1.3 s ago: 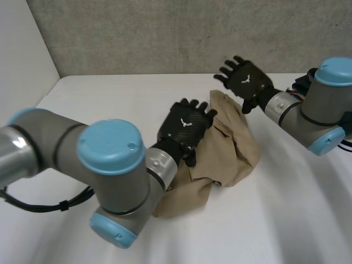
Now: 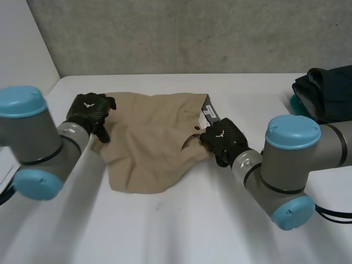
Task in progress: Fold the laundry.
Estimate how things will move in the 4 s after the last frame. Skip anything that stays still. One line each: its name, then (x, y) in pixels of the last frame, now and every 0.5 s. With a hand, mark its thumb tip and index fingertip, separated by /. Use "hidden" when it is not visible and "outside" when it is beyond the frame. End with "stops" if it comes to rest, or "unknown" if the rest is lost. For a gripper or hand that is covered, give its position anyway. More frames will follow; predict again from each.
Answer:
tan shorts: (154, 139) (152, 140) (164, 156) (172, 129) (159, 93) (168, 127) (173, 134) (174, 133) (176, 133)
left black-gloved robot hand: (106, 140)/(114, 108) (119, 194)/(131, 167) (112, 175)/(125, 150) (93, 98)/(103, 77) (85, 73)/(91, 58) (92, 145)/(103, 113) (95, 160)/(108, 127) (98, 159)/(110, 130) (100, 159)/(112, 134)
right black-gloved robot hand: (220, 164)/(202, 140) (224, 167)/(207, 141) (237, 171)/(218, 149) (248, 123)/(231, 100) (234, 97)/(216, 67) (241, 150)/(223, 115) (244, 166)/(225, 132) (243, 170)/(224, 138) (242, 174)/(222, 145)

